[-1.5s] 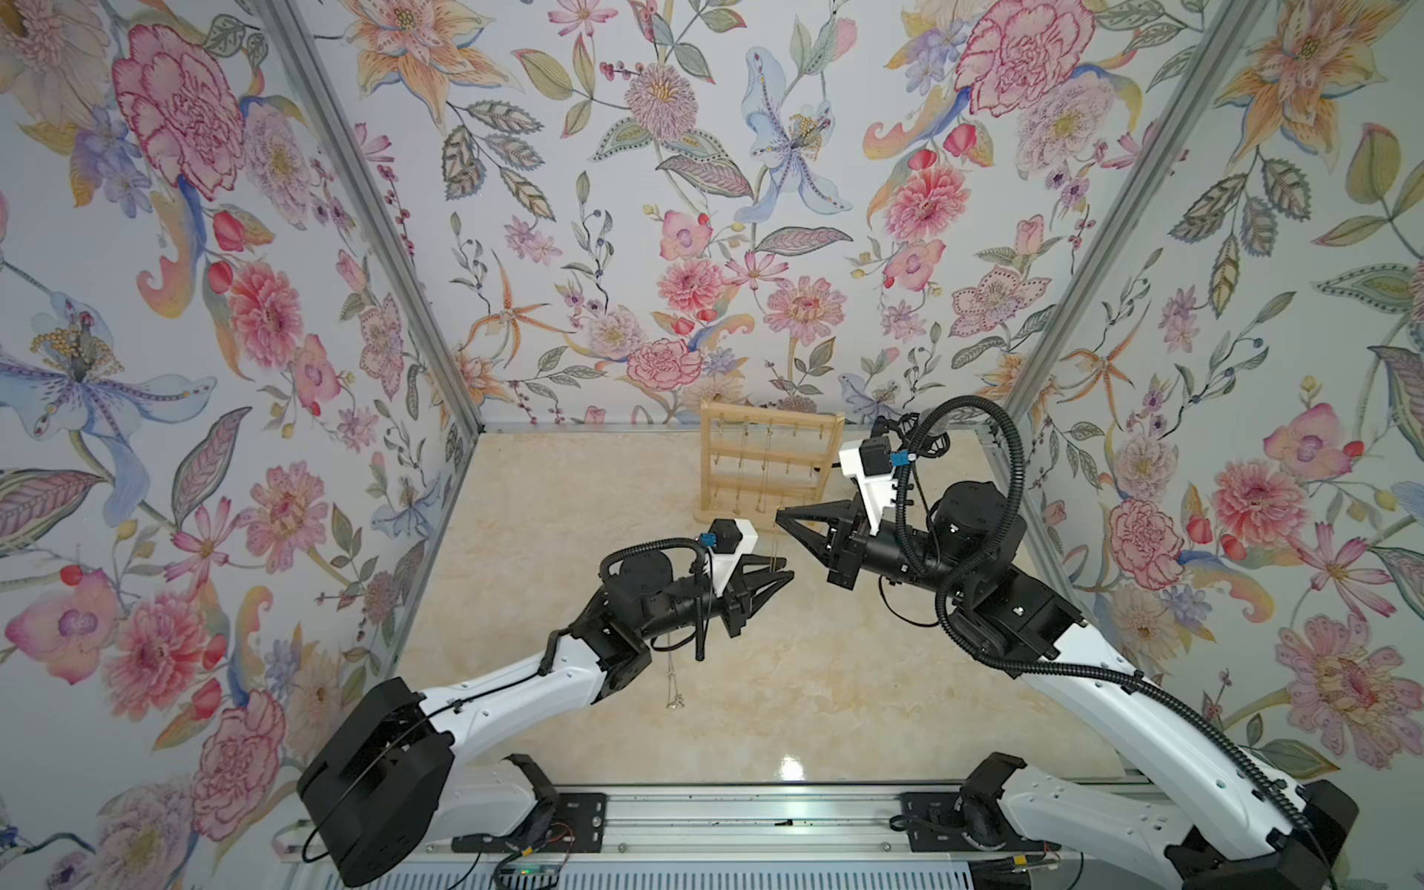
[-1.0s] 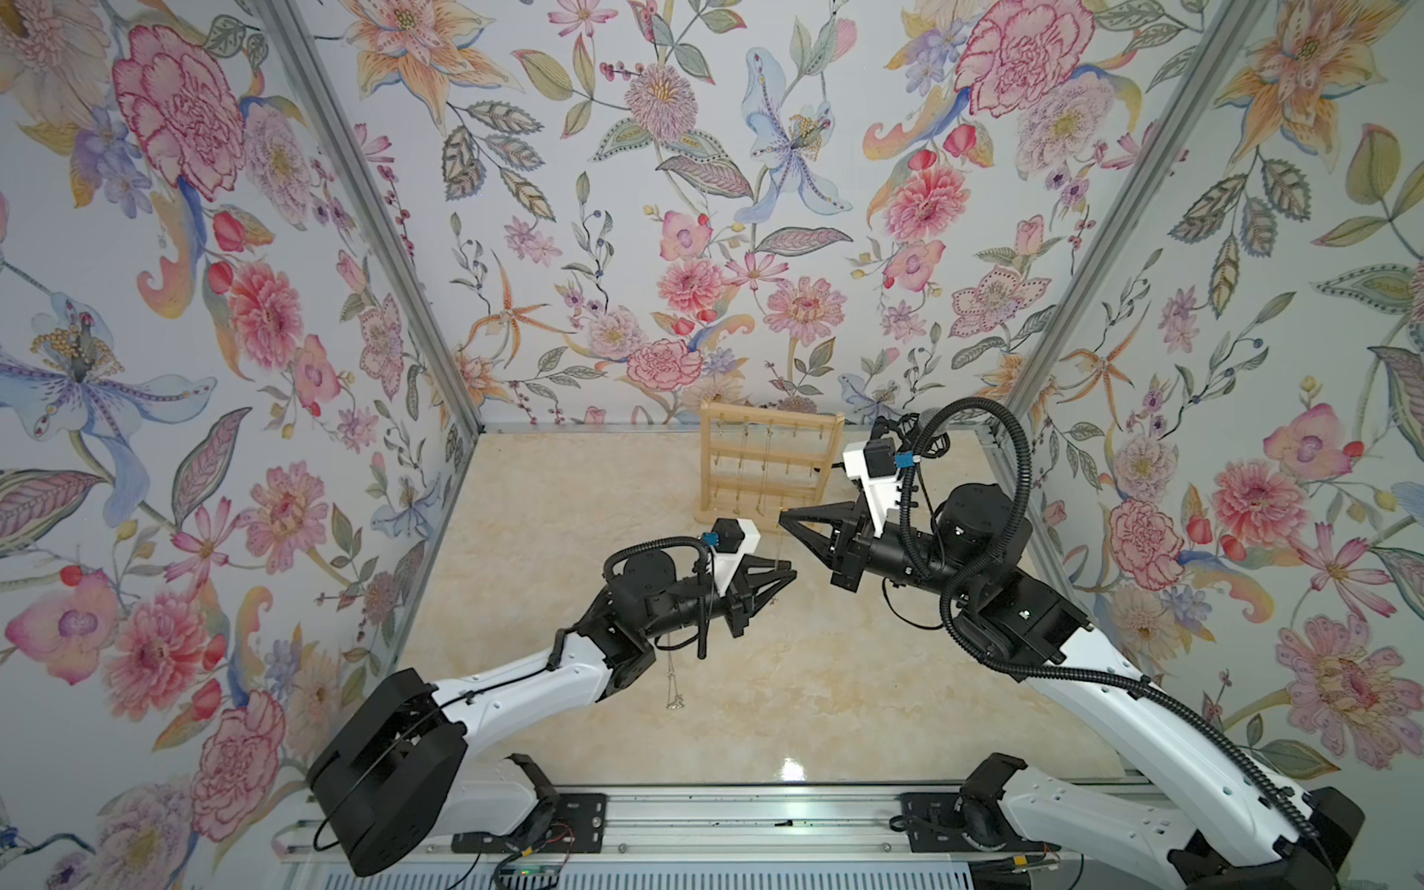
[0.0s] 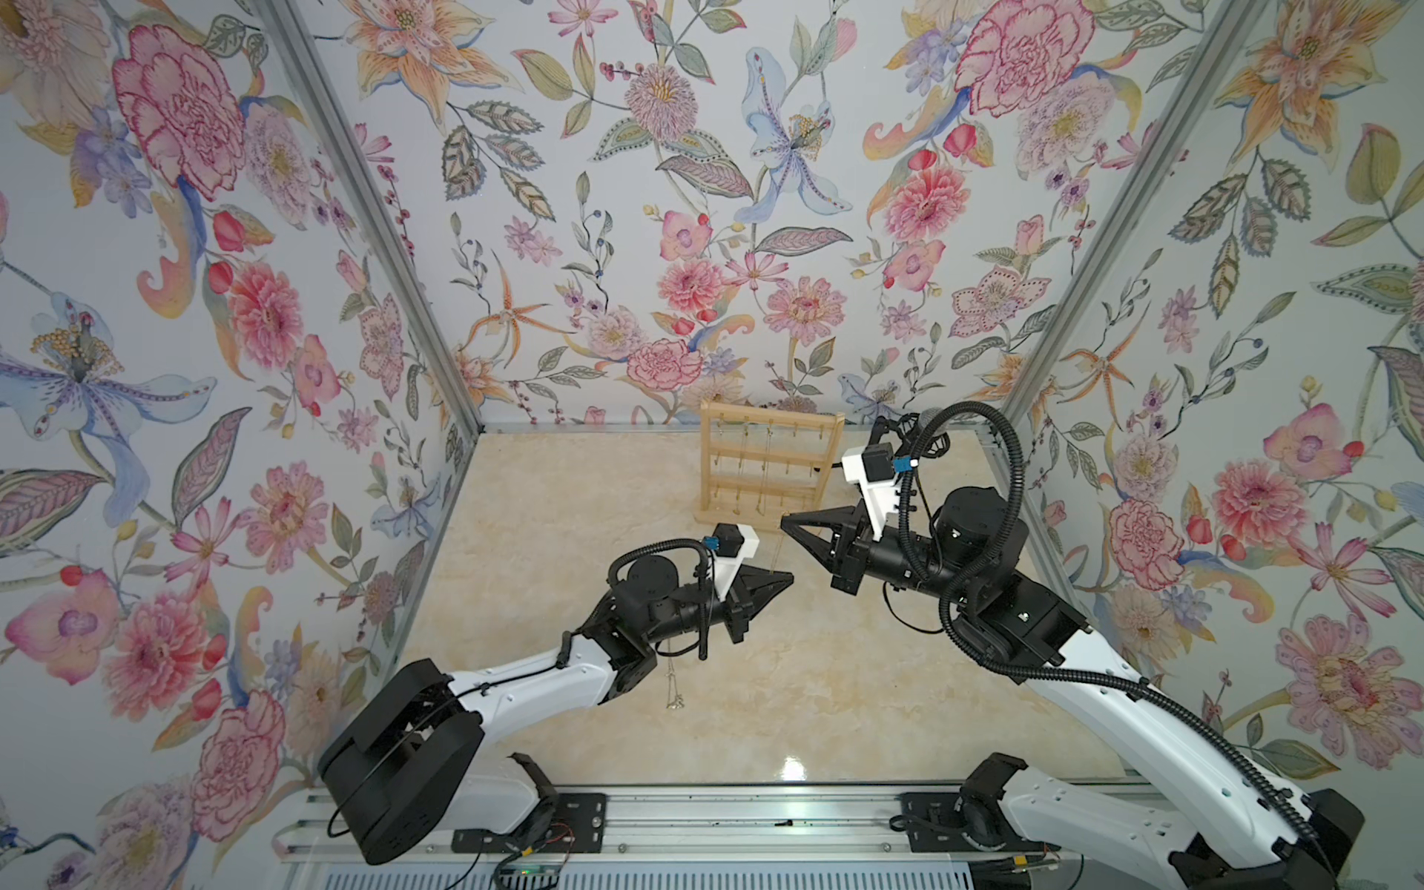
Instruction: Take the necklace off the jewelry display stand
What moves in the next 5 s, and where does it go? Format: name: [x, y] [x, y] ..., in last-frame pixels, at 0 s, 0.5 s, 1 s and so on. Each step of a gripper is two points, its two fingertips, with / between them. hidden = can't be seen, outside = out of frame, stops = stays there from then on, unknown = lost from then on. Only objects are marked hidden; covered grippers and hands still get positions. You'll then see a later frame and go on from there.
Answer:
thin gold chain necklace: [785, 554] [769, 586] [753, 617] [740, 643] [731, 661] stops
robot's left gripper: [792, 579]/[793, 580] [778, 607]/[778, 608] [762, 653]/[762, 654] [746, 675]/[747, 675] [732, 700]/[733, 700] [732, 708]/[733, 708] [735, 701]/[740, 701] [729, 697]/[740, 697] [723, 693]/[736, 693] stops
robot's right gripper: [783, 522]/[783, 521] [776, 539]/[776, 539] [755, 576]/[755, 575] [739, 610]/[739, 610] [733, 620]/[733, 619] [733, 629]/[734, 629] stops

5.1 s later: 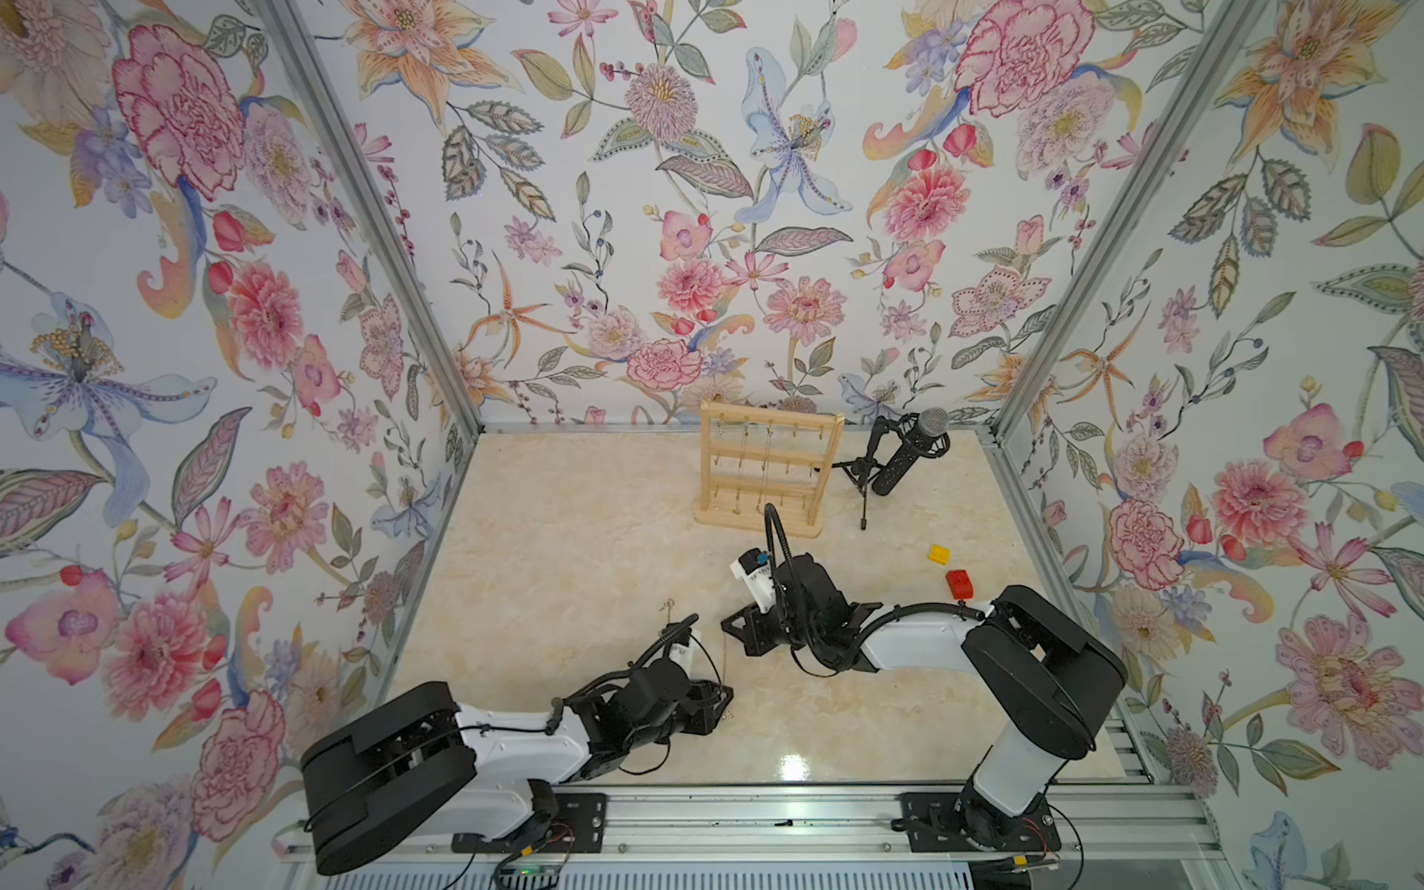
robot's left gripper: [718, 693]/[732, 694] [722, 692]/[735, 693] [723, 698]/[735, 700] [728, 702]/[734, 703] [729, 705]/[735, 706] [734, 706]/[739, 708] [738, 710]/[742, 711] [737, 709]/[743, 711] [733, 708]/[747, 711] [731, 675]/[761, 684] [717, 618]/[774, 638]
robot's right gripper: [723, 626]/[723, 625] [725, 624]/[726, 623] [727, 625]/[728, 625] [726, 622]/[727, 622] [723, 618]/[723, 618] [724, 613]/[728, 612] [726, 604]/[737, 602] [730, 594]/[742, 593] [744, 566]/[759, 562] [803, 590]/[823, 585] [847, 601]/[875, 596]

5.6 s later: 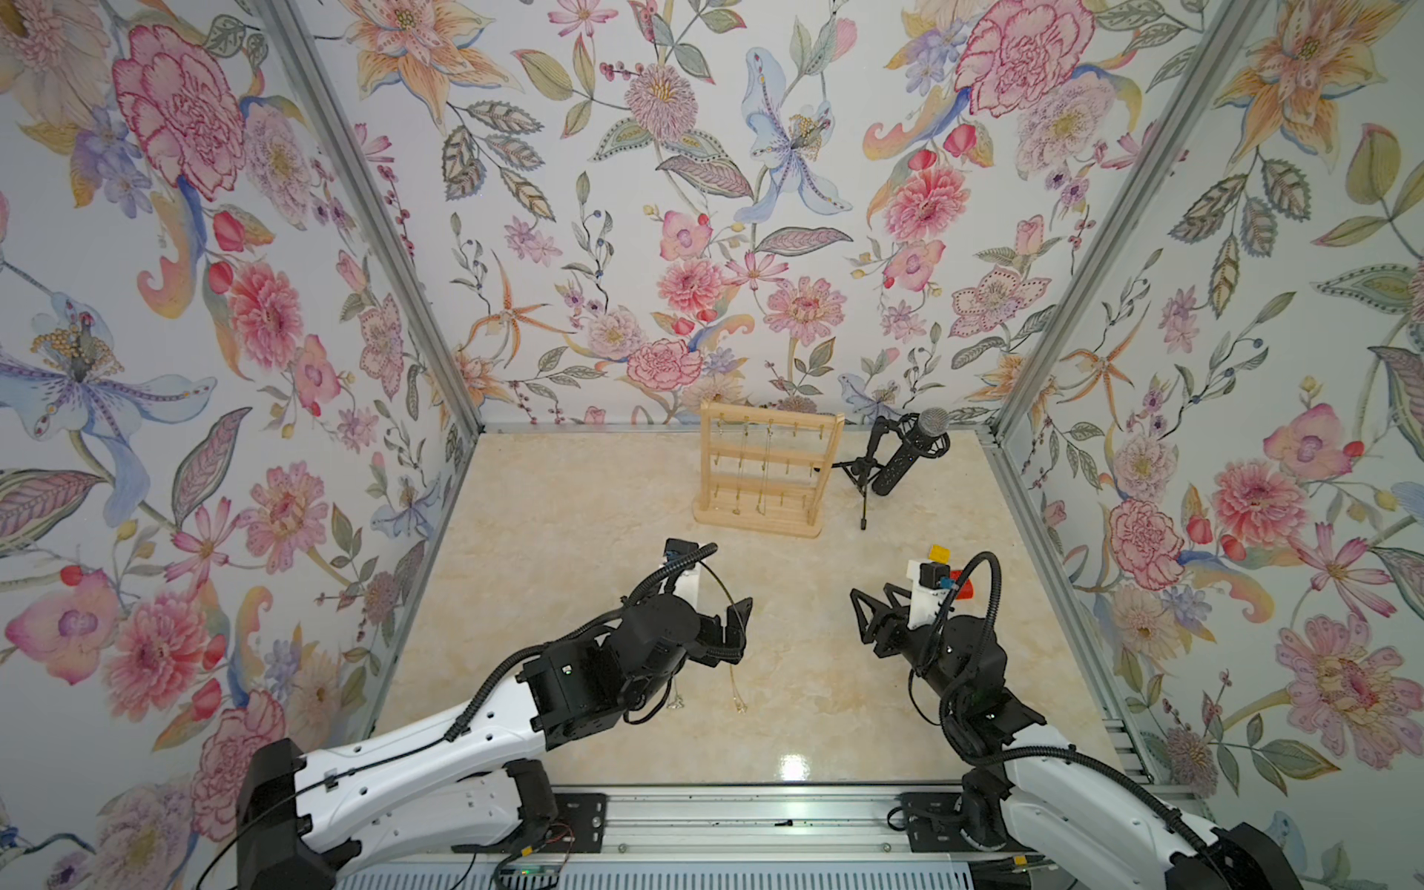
robot's left gripper: [688, 585]/[749, 602] [666, 557]/[727, 568] [678, 551]/[736, 563] [667, 562]/[723, 577] stops
robot's right gripper: [853, 592]/[884, 587] [852, 592]/[880, 580] [834, 534]/[851, 523] [795, 478]/[808, 475] [765, 448]/[780, 447] [755, 443]/[768, 442] stops

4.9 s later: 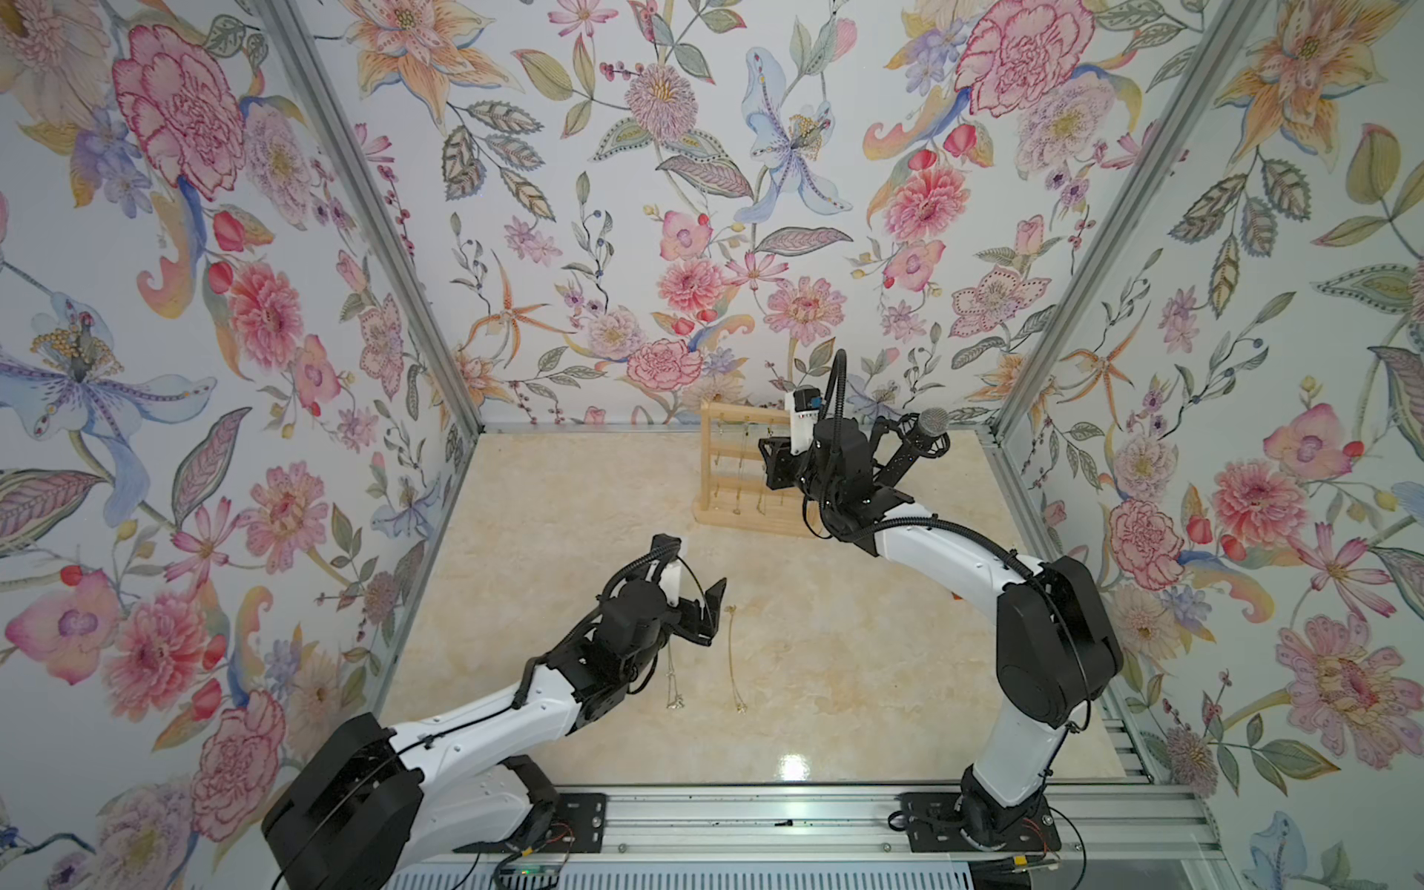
thin silver chain necklace: [765, 454] [765, 454] [765, 454] [763, 454] [759, 456] [759, 456] [756, 456] [755, 455] [754, 454] [779, 481] [809, 516]
robot's right gripper: [760, 441]/[769, 440] [760, 439]/[766, 438] [762, 439]/[764, 439] [759, 440]/[761, 439] [757, 436]/[758, 435] [762, 431]/[763, 431] [758, 423]/[759, 423] [756, 424]/[757, 424] [753, 415]/[754, 415] [778, 434]/[779, 433] [816, 468]/[817, 468]

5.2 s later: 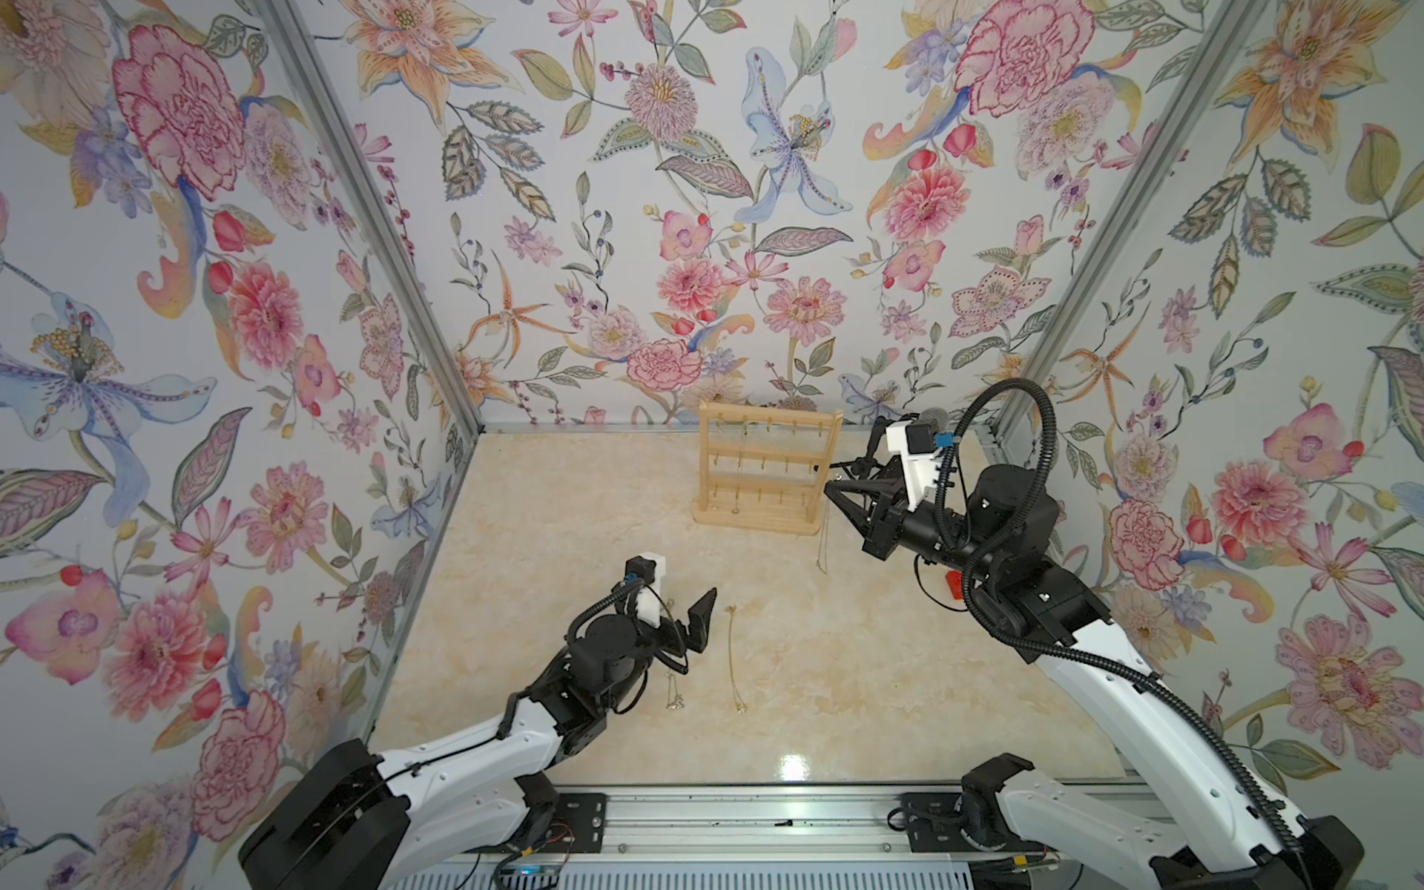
thin silver chain necklace: [821, 530] [805, 587] [788, 630] [765, 647] [767, 644] [778, 639] [788, 633] [793, 630] [795, 630] [797, 632] [799, 643]
robot's left gripper: [661, 572]/[714, 590] [658, 572]/[710, 591] [664, 570]/[714, 596] [705, 586]/[740, 634] [755, 600]/[782, 655] [780, 618]/[801, 658] [792, 634]/[802, 654] [802, 647]/[806, 654] [805, 648]/[806, 649] [808, 651]/[809, 652] [812, 667]/[813, 668]
robot's right gripper: [826, 487]/[827, 486] [818, 545]/[818, 544] [790, 596]/[790, 595] [768, 612]/[768, 611] [768, 610]/[768, 609] [780, 601]/[781, 600] [789, 598]/[790, 597] [790, 599]/[791, 598] [794, 599]/[795, 598] stops

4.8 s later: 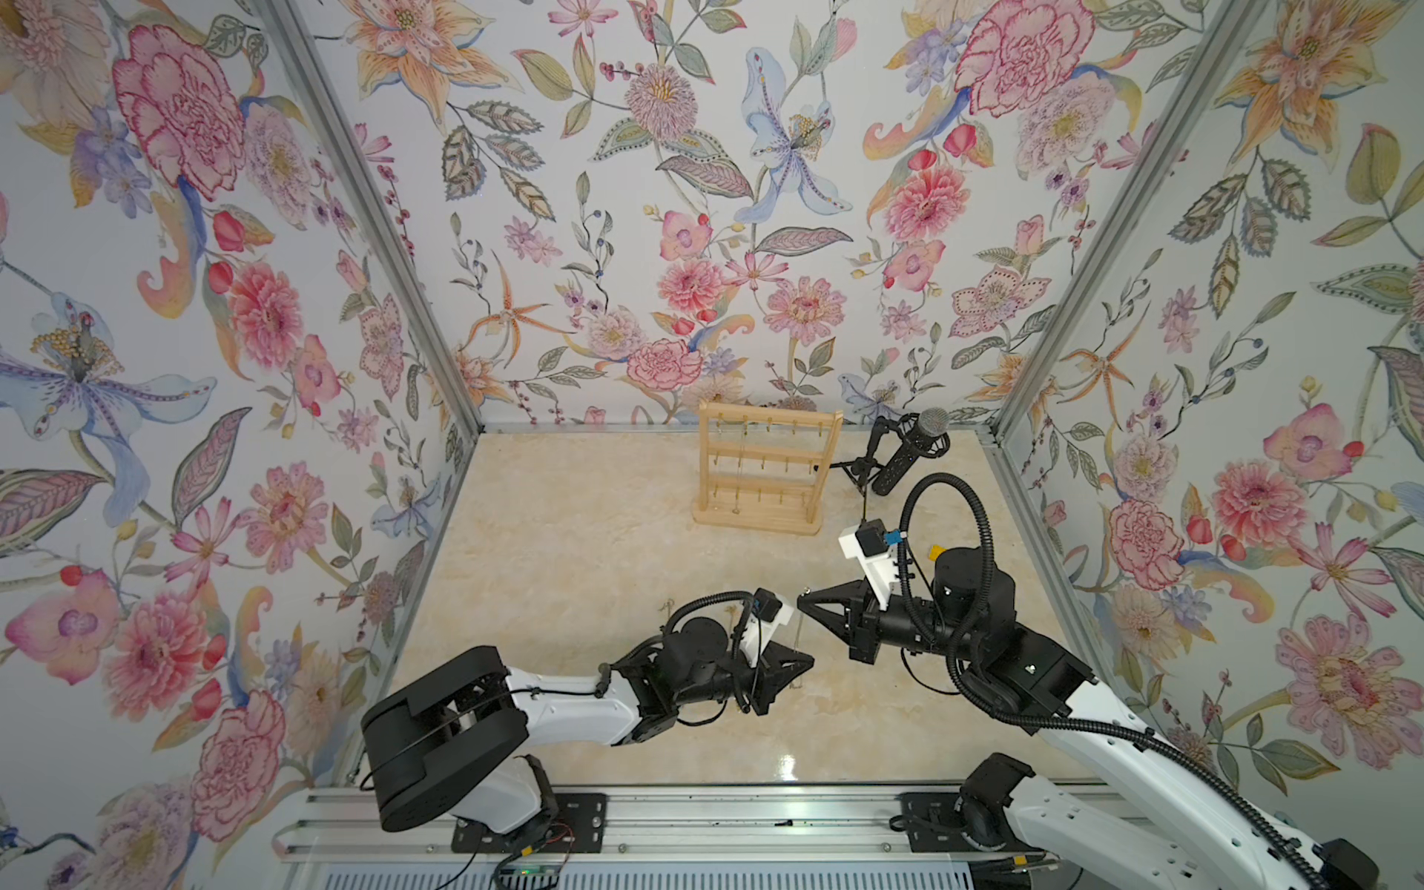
thin silver chain necklace: [799, 636] [799, 652] [796, 668] [795, 682] [790, 688] [787, 689] [786, 688] [785, 685] [784, 678] stops
robot's left gripper: [812, 662]/[813, 663] [814, 683]/[814, 683] [804, 697]/[805, 698] [804, 708]/[805, 708] [797, 701]/[798, 701] [786, 695]/[793, 696] [778, 689]/[792, 692] [768, 683]/[789, 687] [758, 661]/[789, 670] [723, 625]/[767, 639] [707, 608]/[760, 633]
robot's right gripper: [799, 602]/[799, 601] [798, 617]/[799, 616] [797, 646]/[798, 645] [797, 657]/[797, 656] [790, 659]/[791, 658] [785, 657]/[786, 656] [781, 652]/[782, 651] [781, 645]/[782, 645] [777, 629]/[778, 629] stops

